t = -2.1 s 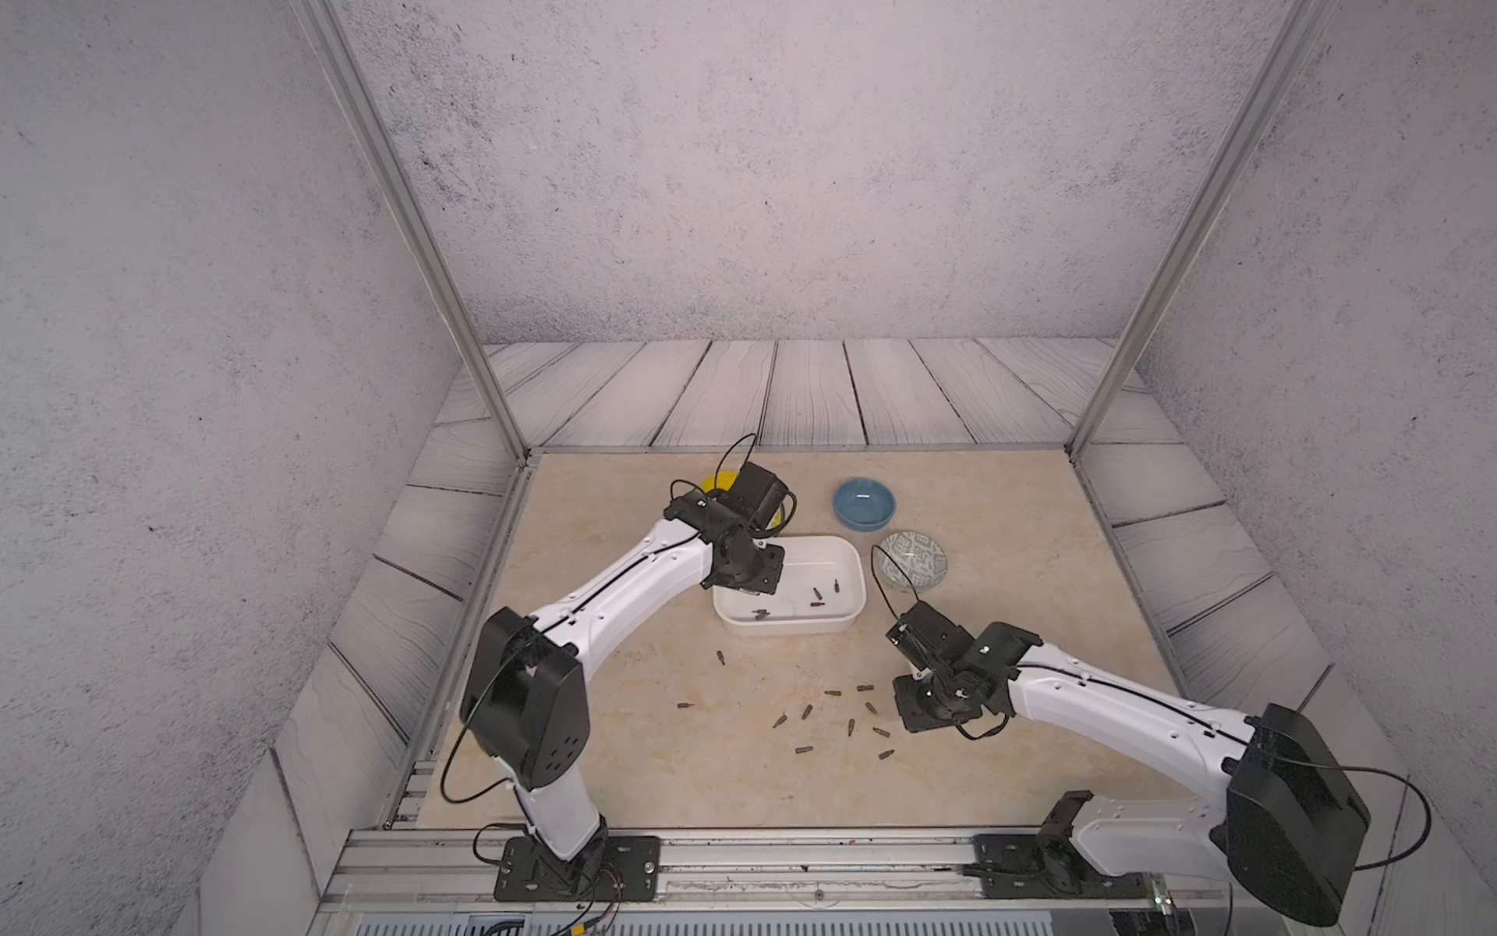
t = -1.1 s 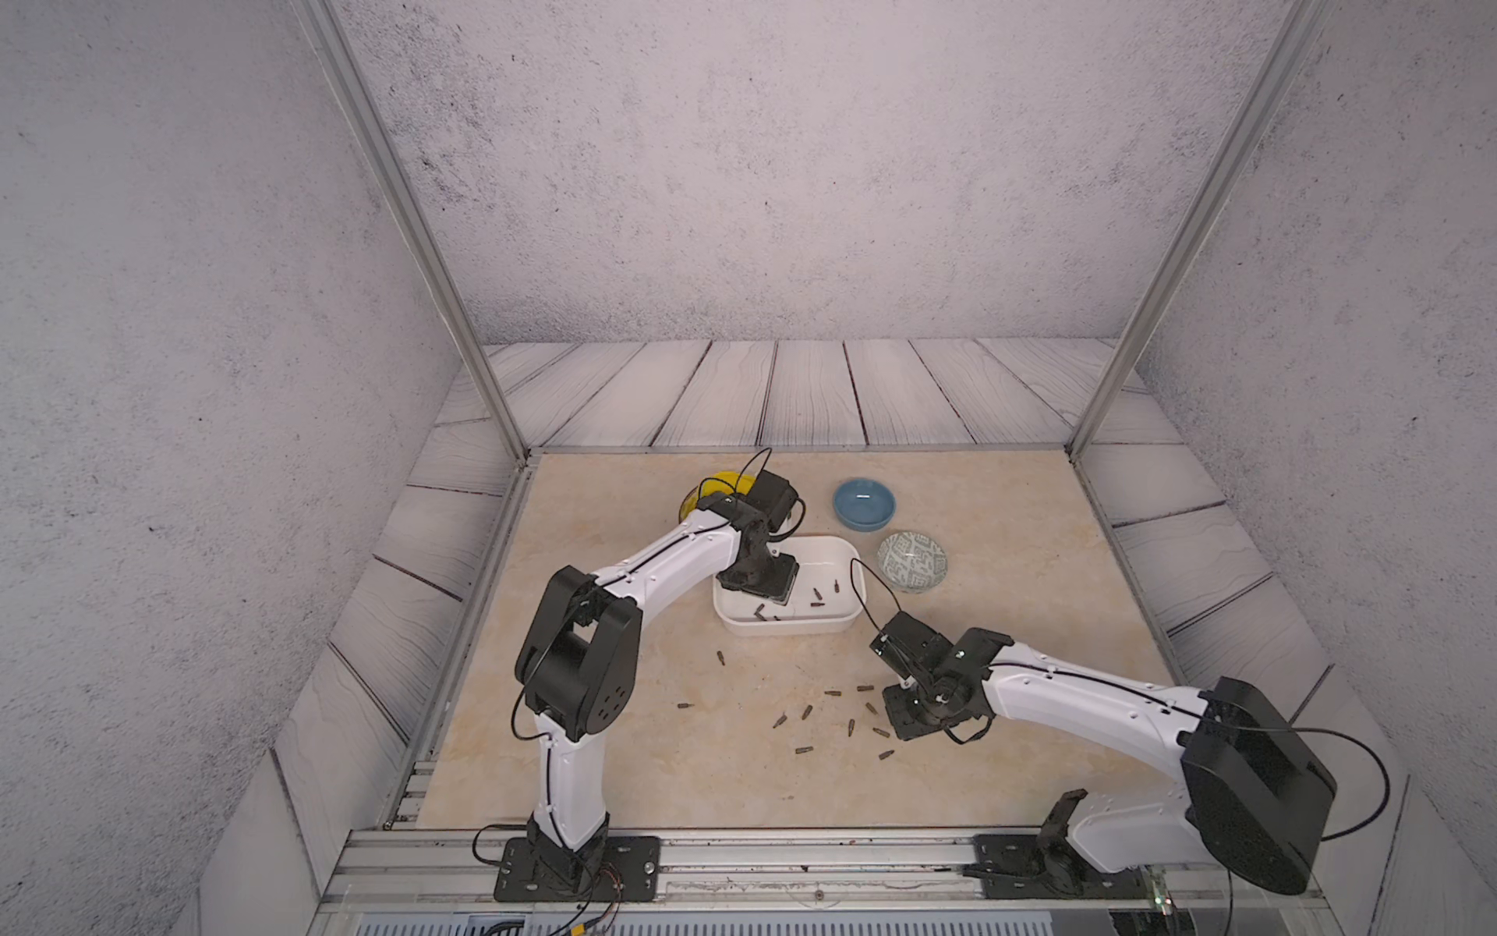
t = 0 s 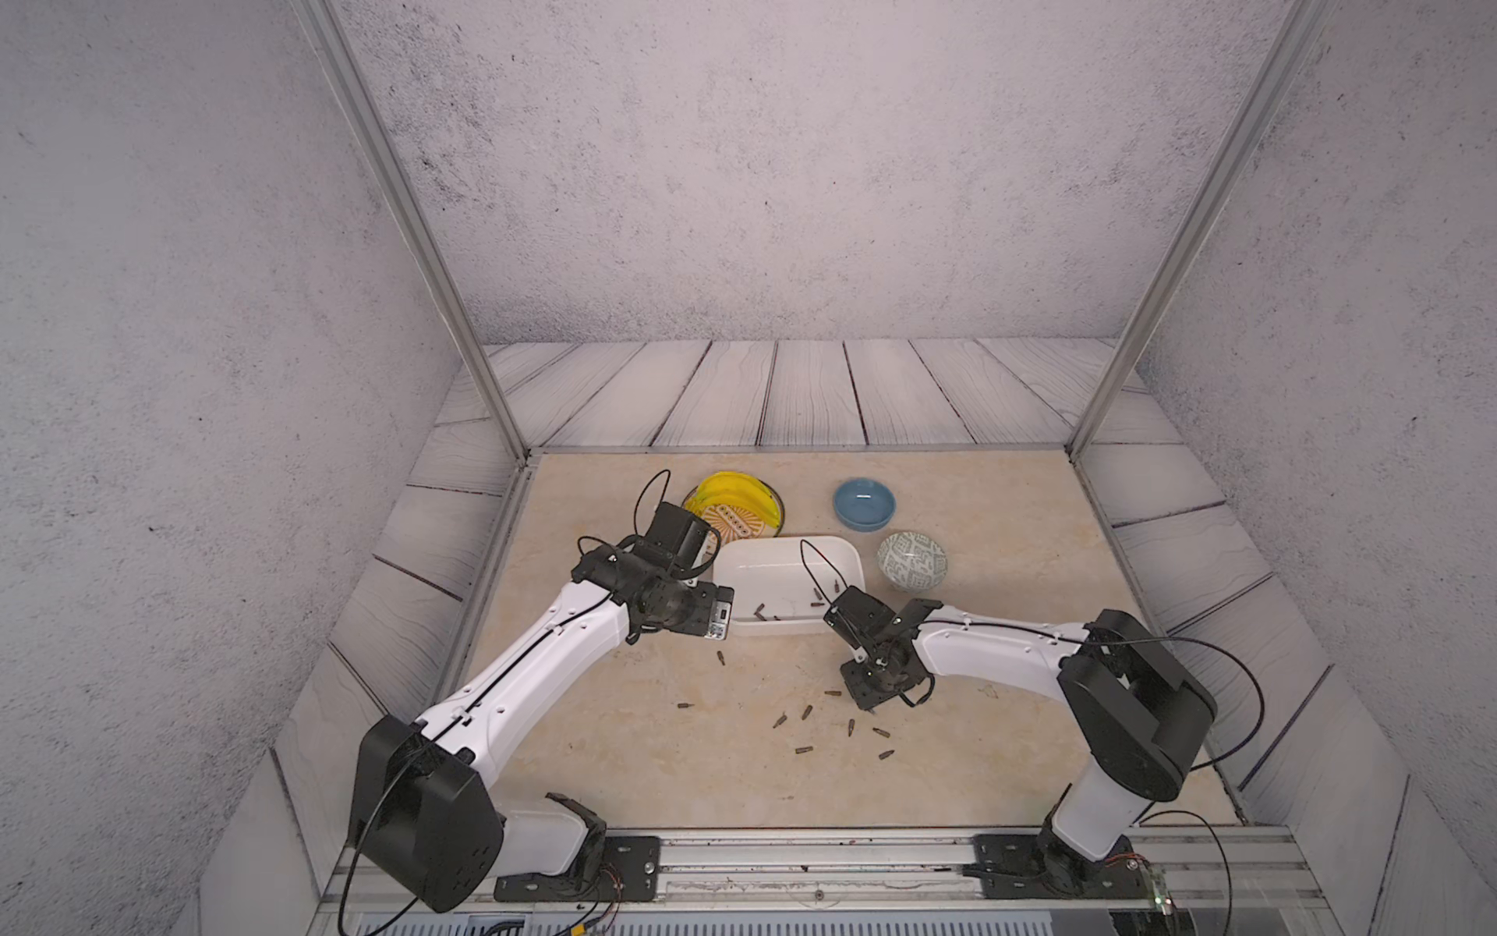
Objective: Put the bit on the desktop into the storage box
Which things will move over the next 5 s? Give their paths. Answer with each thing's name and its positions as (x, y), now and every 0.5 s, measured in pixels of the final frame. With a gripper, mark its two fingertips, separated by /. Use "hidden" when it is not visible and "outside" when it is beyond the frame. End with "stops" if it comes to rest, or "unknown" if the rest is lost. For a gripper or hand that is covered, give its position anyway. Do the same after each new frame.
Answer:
robot's left gripper: (664, 608)/(723, 617) (658, 612)/(717, 619) (655, 620)/(714, 627) (655, 652)/(711, 657) (649, 700)/(704, 697) (645, 715)/(696, 711) (640, 722)/(692, 717) (638, 715)/(694, 711) (651, 706)/(688, 703) stops
robot's right gripper: (859, 694)/(879, 684) (859, 689)/(870, 684) (867, 689)/(870, 687) (861, 610)/(864, 608) (832, 592)/(840, 589) (830, 593)/(846, 586) (833, 582)/(848, 575) (836, 585)/(851, 578) stops

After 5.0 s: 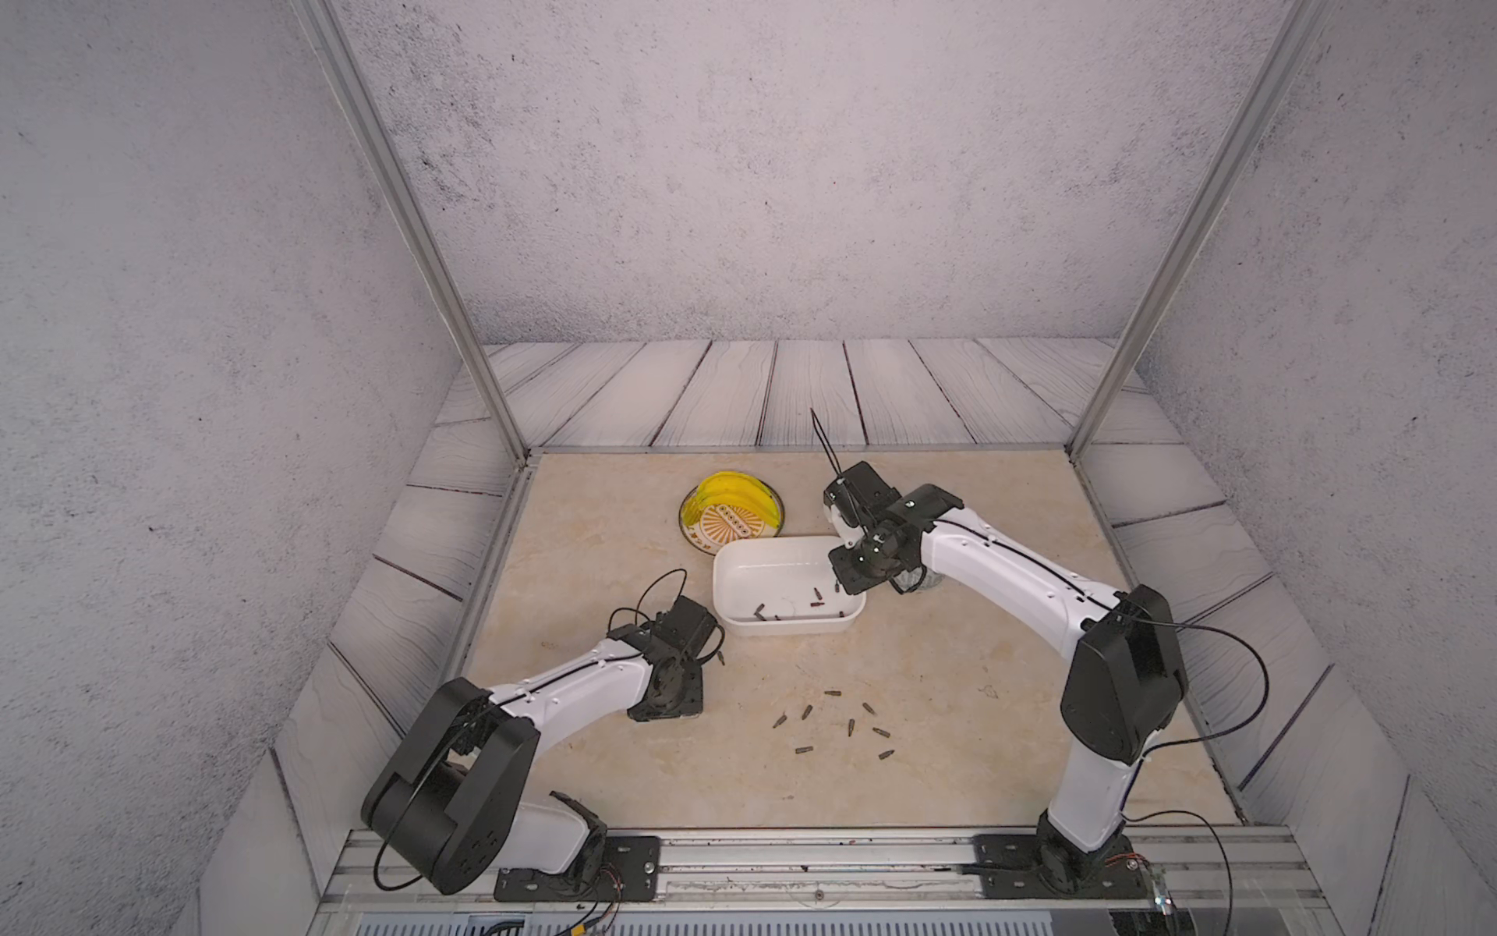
robot's left gripper: (662, 708)/(688, 706) (673, 707)/(687, 706) (678, 707)/(683, 707) (696, 668)/(700, 668) (745, 584)/(748, 584) (749, 589)/(771, 594) (724, 568)/(761, 574) (684, 598)/(722, 601) (681, 608)/(720, 611) (670, 641)/(708, 643) (664, 667)/(702, 665)
robot's right gripper: (845, 579)/(861, 572) (849, 583)/(866, 576) (855, 587)/(872, 580) (883, 613)/(901, 607) (899, 673)/(917, 668) (887, 706)/(904, 700) (867, 711)/(884, 703) (858, 709)/(871, 702) (866, 710)/(871, 707) (858, 671)/(861, 669) (836, 588)/(838, 587)

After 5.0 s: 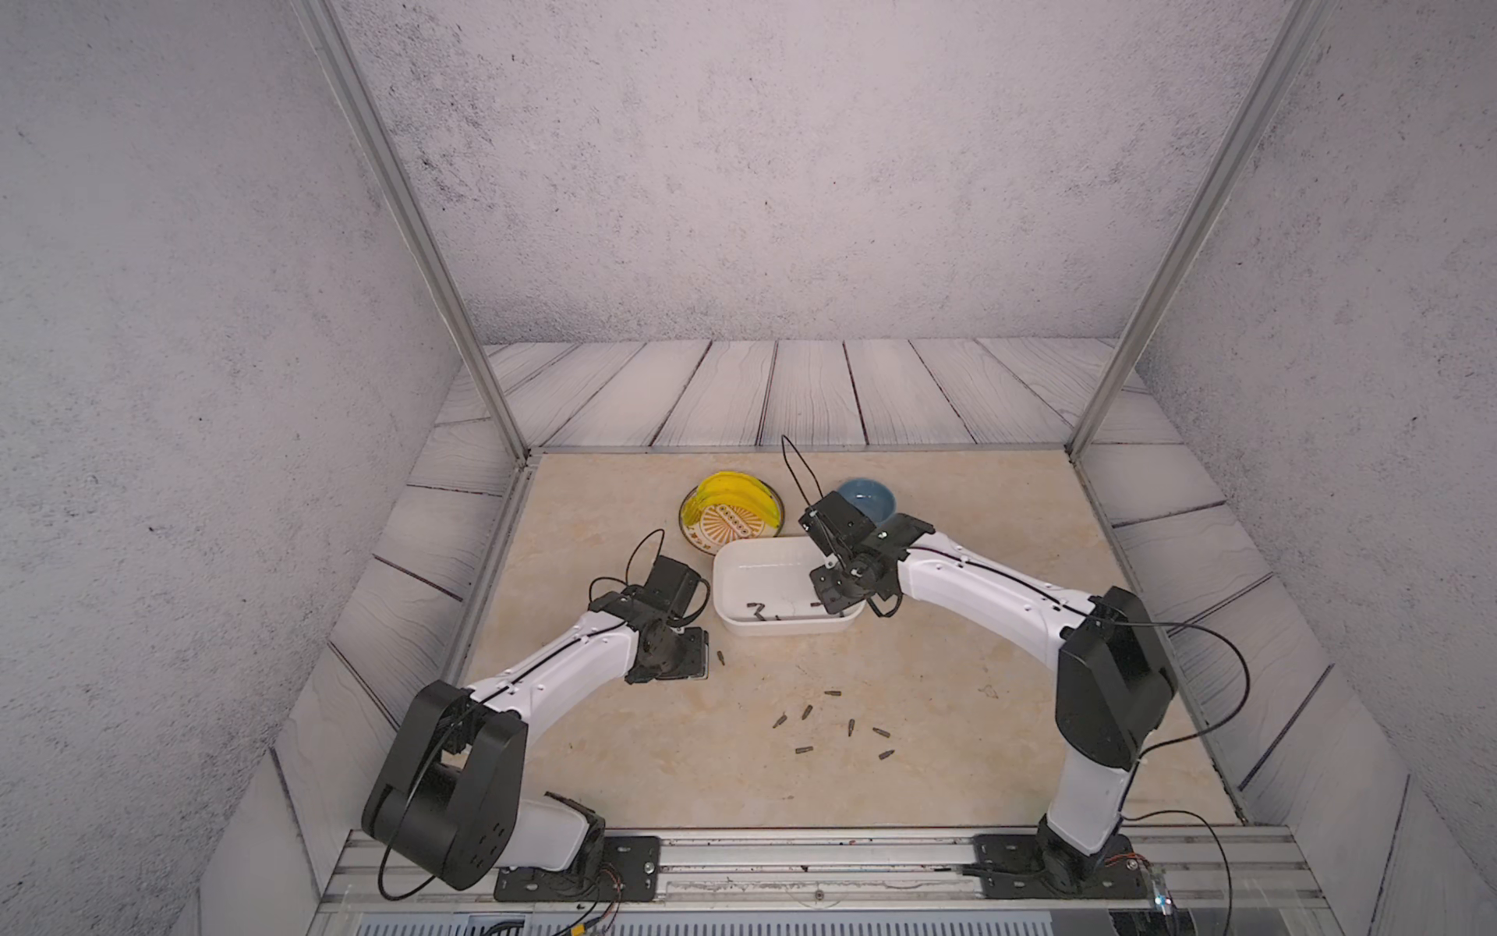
small dark screwdriver bit: (721, 658) (721, 658) hidden hidden hidden hidden hidden hidden (702, 690) (702, 690) hidden
robot's left gripper: (664, 667)/(702, 665) (678, 660)/(714, 655) (683, 662)/(719, 657) (690, 658)/(726, 654) (689, 657)/(726, 656) (692, 658)/(716, 659) (702, 657)/(706, 657) (701, 660)/(703, 660) (706, 626)/(724, 628) (678, 682)/(710, 685) (675, 698)/(706, 699)
robot's right gripper: (836, 588)/(838, 587) (826, 591)/(836, 586) (824, 593)/(842, 584) (827, 596)/(846, 588) (830, 595)/(848, 586) (831, 596)/(849, 587) (836, 595)/(854, 586) (865, 614)/(885, 606) (895, 656)/(915, 649) stops

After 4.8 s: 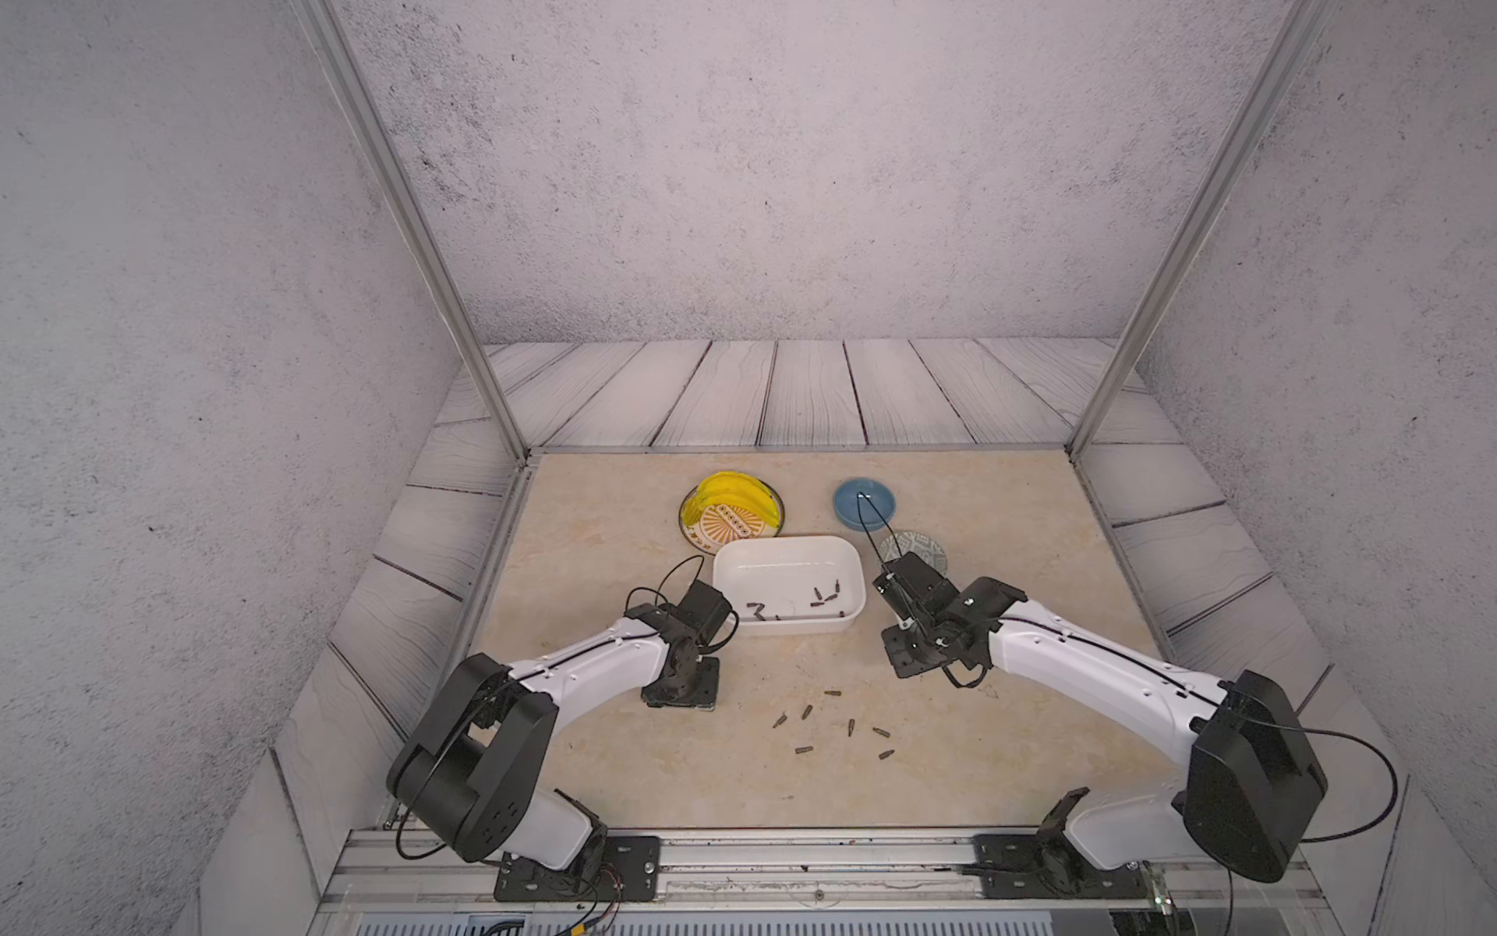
small dark screwdriver bit: hidden hidden hidden hidden (706, 669) (704, 638) (702, 618) stops
robot's left gripper: (675, 697)/(706, 699) (678, 695)/(708, 698) (689, 687)/(709, 688) (695, 687)/(699, 688) (698, 686)/(700, 686) (727, 607)/(728, 607) (694, 610)/(723, 611) (655, 616)/(689, 612) (667, 604)/(699, 600) stops
robot's right gripper: (898, 654)/(919, 647) (897, 649)/(918, 642) (898, 649)/(919, 643) (897, 650)/(917, 644) (900, 686)/(921, 679) stops

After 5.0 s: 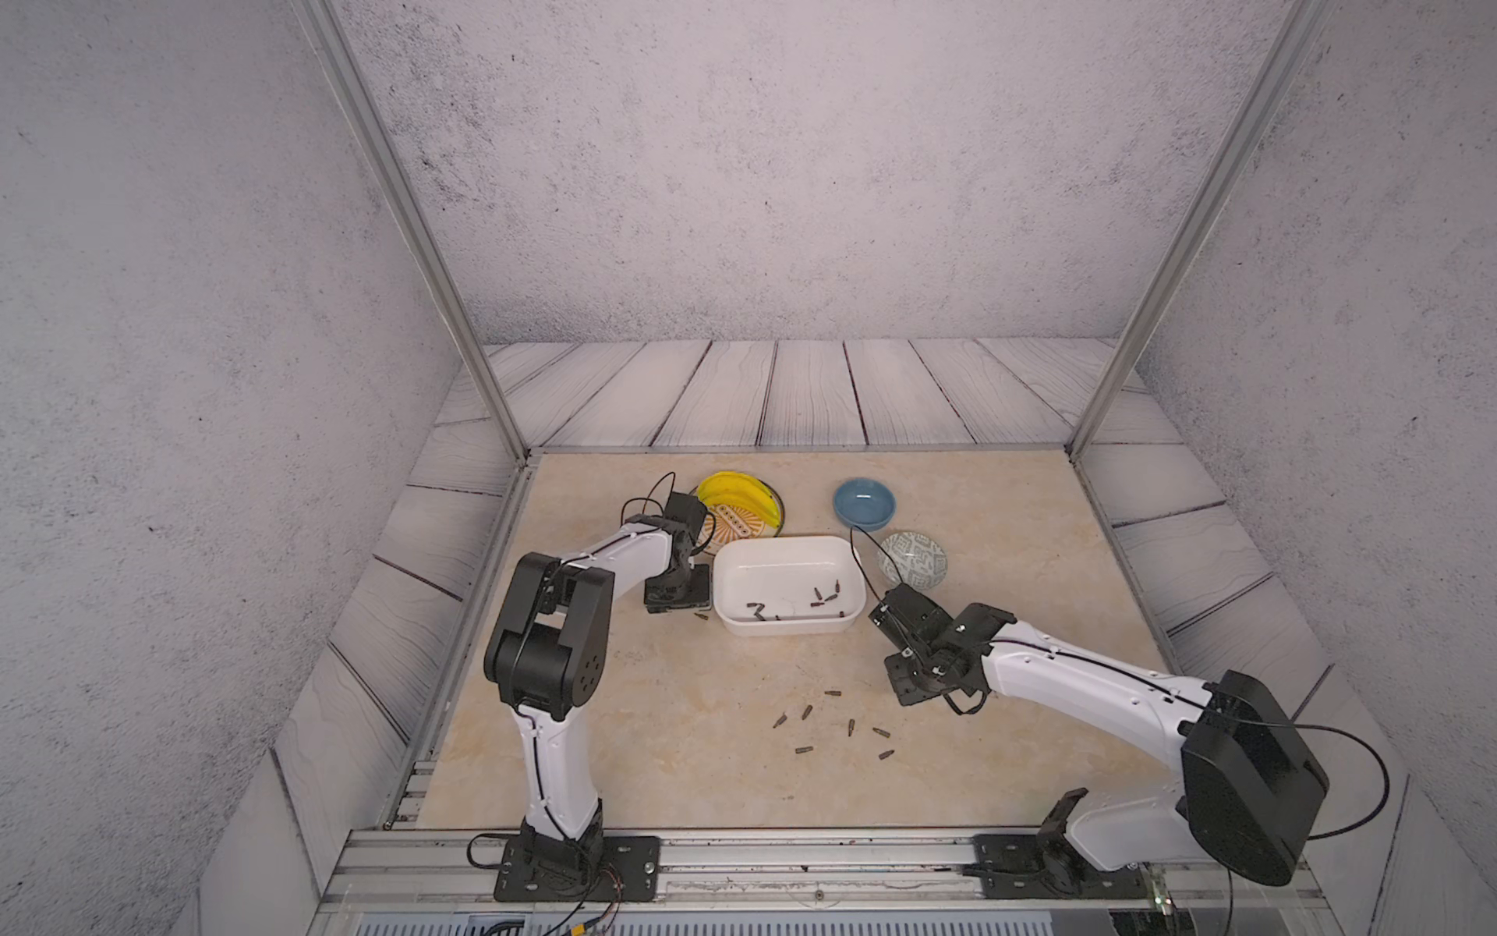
robot's left gripper: (674, 609)/(704, 607) (675, 613)/(704, 611) (677, 620)/(707, 619) (681, 625)/(702, 625) (686, 626)/(698, 626) (691, 626)/(694, 626) (675, 639)/(678, 639) (710, 558)/(712, 558) (729, 565)/(738, 566) (680, 582)/(707, 583) (662, 606)/(691, 606)
robot's right gripper: (904, 682)/(925, 675) (904, 682)/(925, 675) (904, 681)/(925, 674) (902, 677)/(923, 670) (902, 677)/(923, 670) (902, 677)/(923, 670) (902, 677)/(923, 670) (901, 676)/(921, 669) (895, 682)/(916, 675) (869, 725)/(890, 712) (866, 742)/(885, 728)

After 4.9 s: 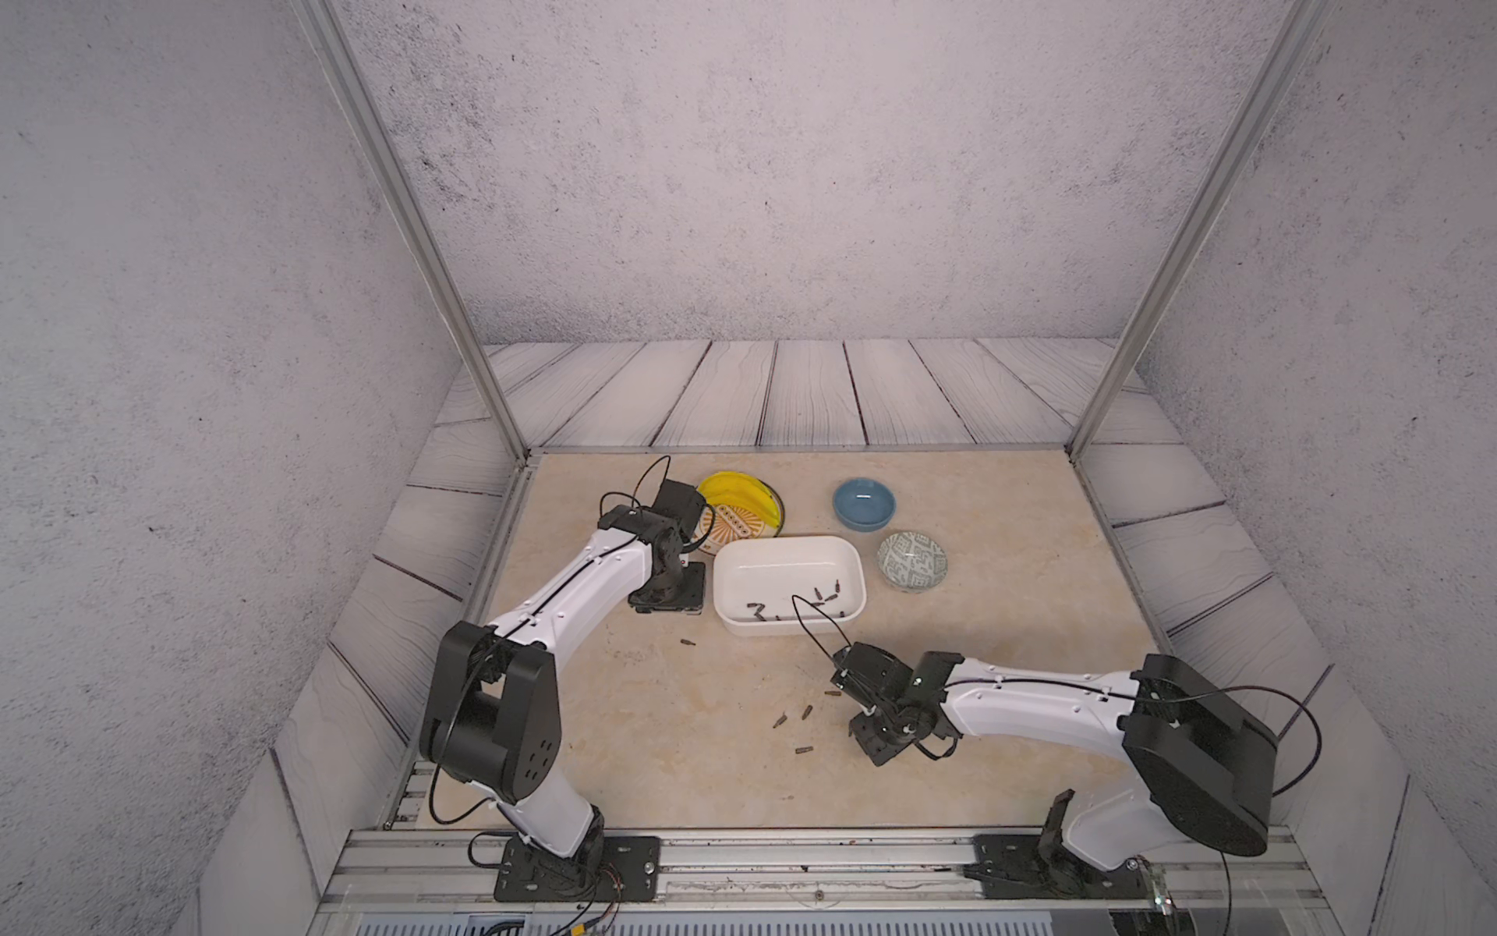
robot's left gripper: (664, 605)/(693, 606) (657, 616)/(686, 616) (655, 627)/(685, 628) (655, 640)/(685, 639) (652, 650)/(683, 649) (648, 636)/(683, 635) (653, 632)/(688, 630) (656, 638)/(688, 636) (665, 645)/(696, 644) (678, 646)/(693, 646) (684, 646)/(688, 645)
robot's right gripper: (867, 743)/(886, 728) (866, 740)/(879, 731) (872, 736)/(875, 735) (872, 690)/(875, 689) (845, 579)/(847, 578) (824, 586)/(841, 577) (824, 589)/(845, 578) stops

